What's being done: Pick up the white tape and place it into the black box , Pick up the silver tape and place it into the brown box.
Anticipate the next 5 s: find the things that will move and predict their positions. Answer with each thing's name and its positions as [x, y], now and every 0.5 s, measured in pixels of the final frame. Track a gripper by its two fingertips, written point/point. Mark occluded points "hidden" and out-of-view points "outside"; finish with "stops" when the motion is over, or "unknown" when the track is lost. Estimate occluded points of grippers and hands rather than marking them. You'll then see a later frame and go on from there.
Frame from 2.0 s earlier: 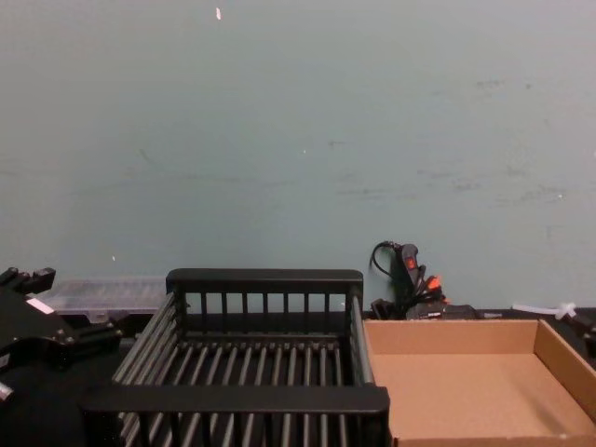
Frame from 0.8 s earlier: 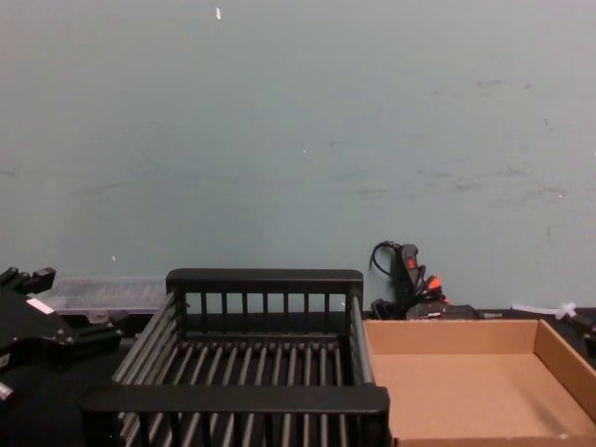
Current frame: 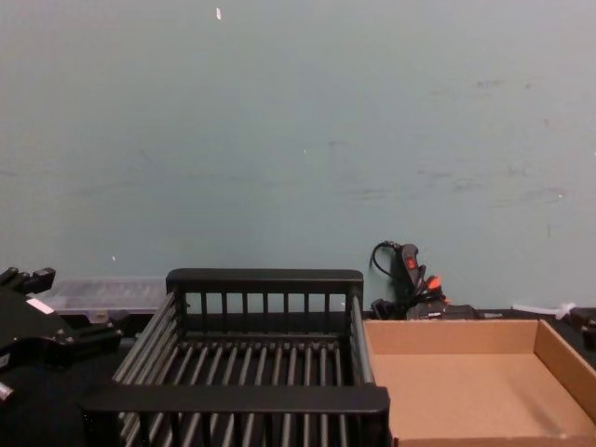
right gripper: [570, 318]/[594, 277] [567, 331]/[594, 287] outside outside outside outside outside outside outside outside outside

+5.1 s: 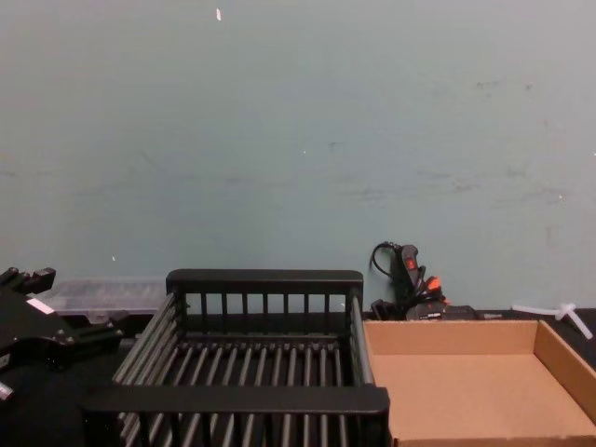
silver tape roll: hidden hidden hidden hidden [575, 426] [548, 377] [526, 364] [510, 363] [512, 379] [515, 394] [515, 397]
right gripper: outside outside outside outside [580, 397]/[594, 385] [554, 351]/[567, 340] [532, 341]/[546, 331] [513, 341]/[531, 330] [503, 344]/[535, 329] [493, 347]/[540, 327] [487, 347]/[545, 324]

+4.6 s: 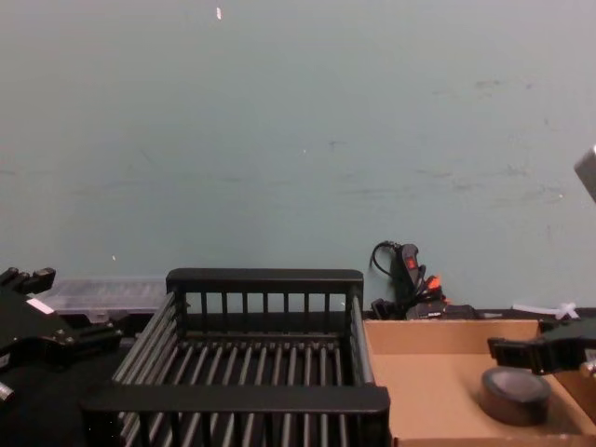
right gripper: [491, 347]/[541, 327] [486, 347]/[546, 324] [480, 355]/[547, 326] [473, 396]/[536, 351] [467, 436]/[524, 375] [449, 445]/[506, 437] [456, 445]/[515, 445] outside outside outside outside

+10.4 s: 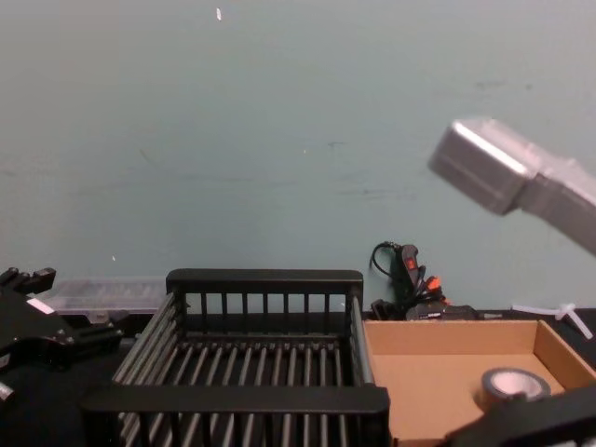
white tape roll: hidden [367, 383] [365, 323] [347, 304] [326, 298] [292, 307] [286, 325] [297, 348] [304, 363] stops
right gripper: [393, 445]/[402, 445] [390, 356]/[401, 346] [388, 282]/[388, 268] [371, 267]/[374, 254] [351, 265]/[361, 254] [314, 274]/[324, 265] [307, 294]/[317, 286] [303, 298]/[321, 284] [295, 305]/[329, 278] [282, 316]/[340, 267] [318, 287]/[379, 237]

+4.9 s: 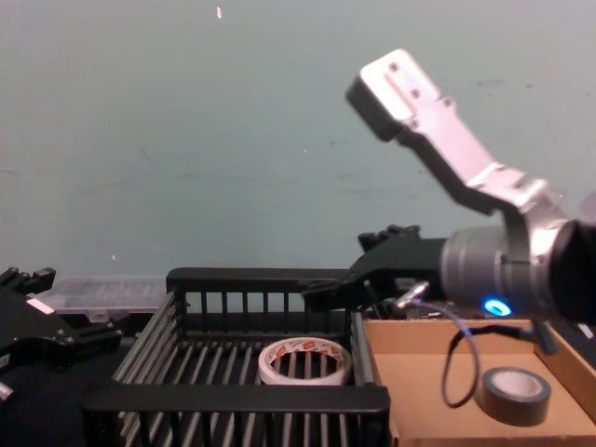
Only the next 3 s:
right gripper: [302, 291]/[361, 240] [382, 271]/[448, 222] [485, 303]/[555, 255] [524, 347]/[593, 299] stops

